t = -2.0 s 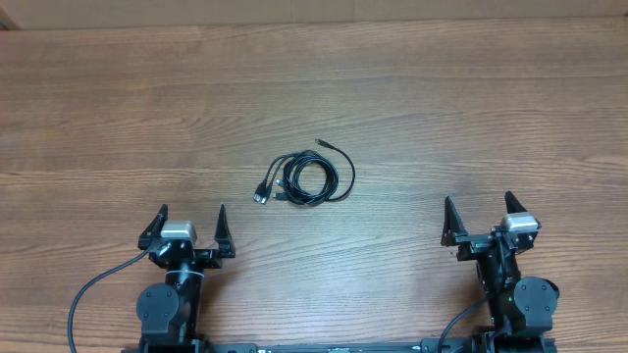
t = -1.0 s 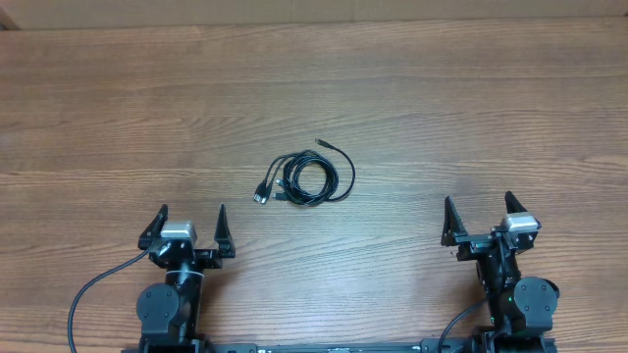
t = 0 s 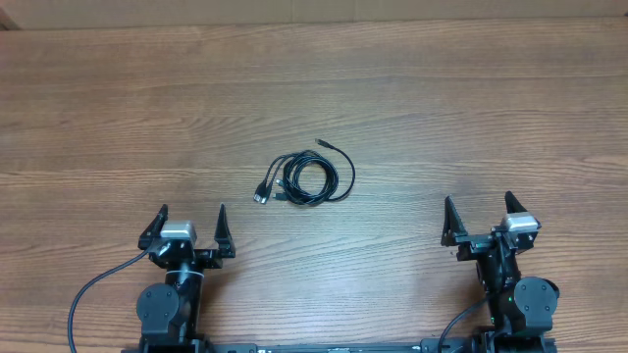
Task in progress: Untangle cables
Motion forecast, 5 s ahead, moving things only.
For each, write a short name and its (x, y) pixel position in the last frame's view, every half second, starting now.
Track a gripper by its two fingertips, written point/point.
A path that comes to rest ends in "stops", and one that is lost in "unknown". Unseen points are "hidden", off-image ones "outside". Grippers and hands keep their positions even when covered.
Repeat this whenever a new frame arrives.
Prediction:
black cable with large USB plug: (304, 178) (304, 178) (304, 178) (304, 178) (304, 178) (304, 178) (304, 178) (304, 178) (326, 179) (350, 177) (366, 175)
black cable with silver tip: (316, 176) (316, 176) (316, 176) (316, 176) (316, 176) (316, 176) (316, 176) (316, 176) (334, 173) (358, 163) (373, 157)
thin black cable with small plugs: (310, 180) (310, 180) (310, 180) (310, 180) (310, 180) (310, 180) (310, 180) (310, 180) (331, 180) (350, 180) (364, 179)
robot's left gripper: (168, 207)/(221, 207) (170, 214)/(222, 213) (177, 201)/(228, 201) (184, 184)/(235, 182) (240, 150)/(286, 161) (295, 160)/(332, 180) (312, 181)/(340, 201) (314, 189)/(332, 203) (334, 187)/(334, 188) (371, 118)/(371, 118) (393, 118)/(393, 118)
robot's right gripper: (451, 199)/(504, 193) (454, 201)/(505, 200) (456, 198)/(507, 204) (443, 179)/(491, 185) (436, 178)/(483, 182) (436, 178)/(482, 182) (436, 178)/(482, 182) (436, 178)/(482, 182) (436, 178)/(482, 182) (420, 176)/(461, 177) (399, 175)/(432, 179)

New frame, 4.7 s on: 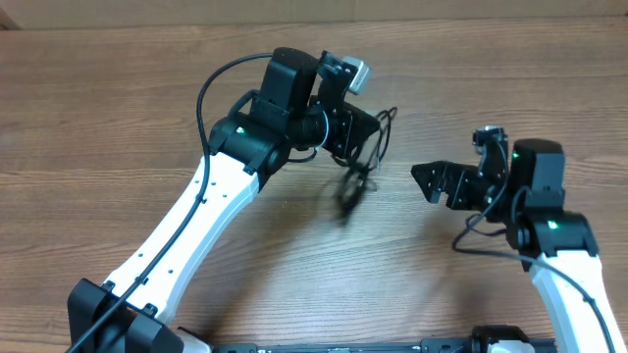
black cable with large USB plug: (359, 176) (370, 174) (382, 171) (384, 170) (364, 172) (353, 179) (346, 183) (342, 185) (343, 184) (345, 184) (349, 184)
black cable with silver tip: (367, 159) (377, 156) (387, 153) (384, 151) (349, 158) (345, 170) (338, 175) (332, 176) (334, 176) (336, 177) (339, 177)
thin black cable with small plugs: (357, 180) (369, 177) (381, 174) (385, 173) (363, 176) (354, 183) (349, 187) (346, 188) (347, 188) stops
robot's left gripper: (378, 124)/(378, 124) (400, 111)/(400, 111) (414, 101)/(414, 101) (366, 125)/(366, 125) (264, 117)/(265, 117) (262, 111)/(298, 110) (314, 132)/(346, 137) (331, 154)/(346, 158) (327, 161)/(343, 165) (324, 162)/(342, 167) (338, 166)/(338, 166)
robot's right gripper: (415, 170)/(451, 172) (382, 180)/(414, 182) (379, 167)/(403, 169) (396, 172)/(396, 172) (387, 175)/(387, 175) (391, 175)/(391, 175) (369, 175)/(369, 175) stops

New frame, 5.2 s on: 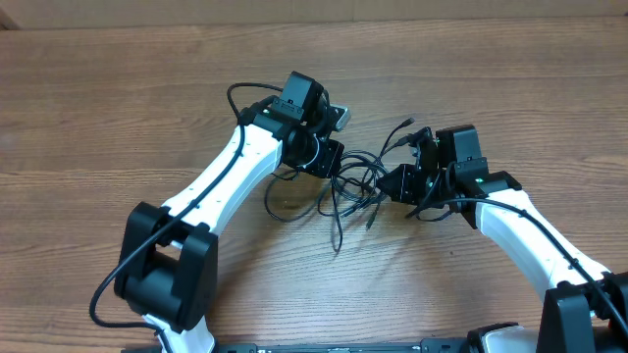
black cable with large USB plug: (351, 184) (376, 180) (373, 178) (368, 183) (363, 188) (361, 190) (361, 172) (361, 154) (376, 149) (383, 138) (385, 133)
black cable with silver tip: (341, 177) (377, 171) (379, 169) (374, 173) (370, 177) (368, 178) (369, 162) (372, 128) (387, 106) (322, 90) (248, 75)
thin black cable with small plugs: (352, 190) (374, 184) (370, 181) (366, 185) (362, 189) (361, 190) (363, 173) (361, 157) (381, 169) (391, 161) (392, 149)
robot's left gripper: (336, 165)/(336, 165) (288, 113)/(288, 113) (267, 109)/(268, 109) (275, 116)/(300, 119) (307, 146)/(339, 155) (323, 189)/(350, 198) (342, 169)/(342, 170) (385, 99)/(385, 99) (401, 79)/(401, 80) (259, 64)/(259, 63) (158, 59)/(158, 59)
robot's right gripper: (384, 185)/(385, 185) (428, 183)/(428, 183) (369, 167)/(369, 167) (417, 194)/(423, 196) (420, 177)/(452, 185) (426, 157)/(470, 169) (414, 156)/(459, 169) (393, 145)/(434, 152) (385, 153)/(416, 160) (454, 164)/(487, 183) (468, 164)/(501, 185)

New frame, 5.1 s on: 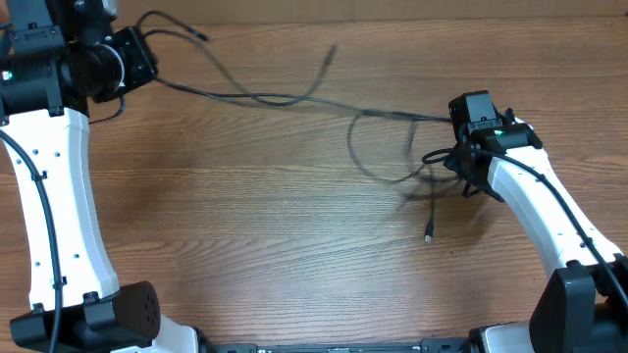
black cable with large USB plug: (383, 137) (301, 154) (299, 169) (302, 171) (302, 171) (306, 169) (350, 131) (398, 108) (425, 126) (438, 160) (447, 163)
black cable with silver tip: (240, 74) (254, 106) (279, 131) (288, 137) (289, 137) (289, 137) (303, 131) (332, 130) (339, 130) stops
thin black cable with small plugs: (388, 147) (344, 165) (334, 172) (334, 173) (334, 173) (334, 173) (358, 162) (379, 157) (387, 168) (384, 173) (379, 176)
robot's left gripper: (146, 63)/(146, 63) (189, 79)/(189, 79) (275, 110)/(288, 111) (255, 110)/(282, 111) (190, 134)/(231, 118) (190, 135)/(232, 118) (190, 134)/(232, 117) (189, 133)/(234, 114) (242, 119)/(290, 115) (321, 142)/(361, 156) (339, 144)/(377, 161)
robot's right gripper: (469, 164)/(503, 185) (413, 160)/(426, 163) (402, 161)/(429, 163) (388, 164)/(421, 165) (344, 167)/(373, 155) (350, 164)/(351, 163) (400, 71)/(400, 71) outside (551, 2)/(551, 2) (581, 45)/(581, 45) (580, 64)/(580, 64)

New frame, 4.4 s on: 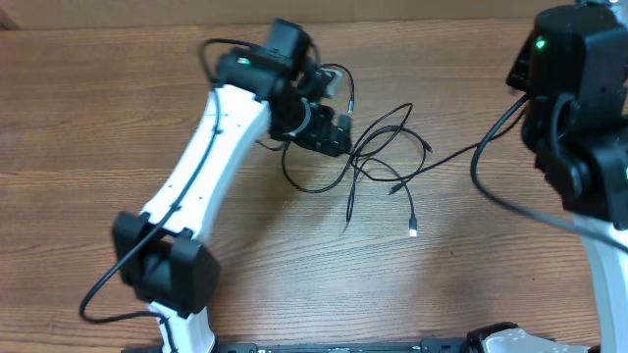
black cable with large USB plug: (437, 159) (445, 162) (454, 166) (461, 169) (461, 167) (467, 162) (469, 161) (470, 160) (471, 157) (459, 127) (448, 130)
black cable with silver tip: (339, 130) (339, 130) (339, 130) (339, 130) (325, 132) (261, 122) (243, 121) stops
thin black cable with small plugs: (385, 173) (380, 176) (375, 179) (369, 181) (368, 181) (370, 181) (370, 181) (368, 179) (362, 173) (300, 127) (288, 129)
robot's left gripper: (312, 138)/(353, 149) (339, 149)/(377, 166) (337, 145)/(371, 161) (345, 154)/(353, 158) (326, 162)/(326, 162) (239, 117)/(247, 117) (301, 138)/(337, 141) (305, 162)/(340, 176) (316, 172)/(317, 172) (217, 74)/(217, 74) (210, 92)/(210, 92)
robot's right gripper: (573, 41)/(573, 41) (584, 64)/(584, 64) (575, 65)/(575, 65) (573, 68)/(573, 68) (574, 68)/(574, 68) (618, 75)/(618, 75) (612, 74)/(612, 74) (612, 74)/(612, 74) (612, 74)/(612, 74) (617, 83)/(617, 83) (579, 124)/(579, 124)

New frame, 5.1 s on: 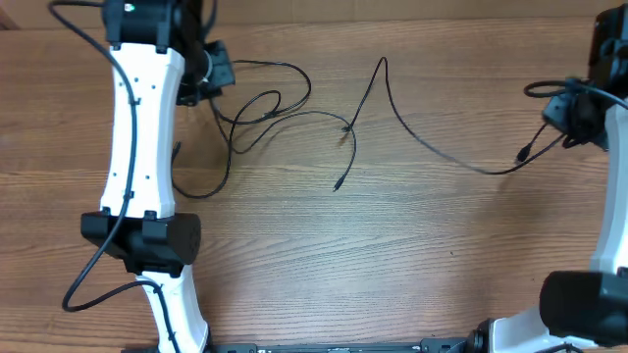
black cable with large USB plug: (446, 132) (442, 136) (438, 141) (437, 143) (451, 142) (523, 131) (594, 120) (573, 133) (598, 130) (594, 169) (592, 178)
thin black cable with small plugs: (289, 132) (294, 134) (298, 136) (299, 137) (300, 138) (303, 141) (306, 144) (306, 145) (306, 145) (306, 145) (312, 141)
robot's left gripper: (221, 95)/(221, 95) (240, 103)/(240, 103) (243, 104)/(243, 104) (248, 105)/(248, 105) (248, 105)/(248, 105) (248, 105)/(248, 105) (248, 105)/(248, 105) (248, 105)/(248, 105) (248, 105)/(248, 105) (248, 105)/(248, 105) (268, 94)/(268, 94)
robot's right gripper: (564, 131)/(564, 131) (494, 106)/(532, 124) (425, 128)/(466, 134) (425, 138)/(452, 141) (437, 159)/(437, 159) (567, 25)/(567, 25) outside outside outside outside (584, 89)/(616, 121)

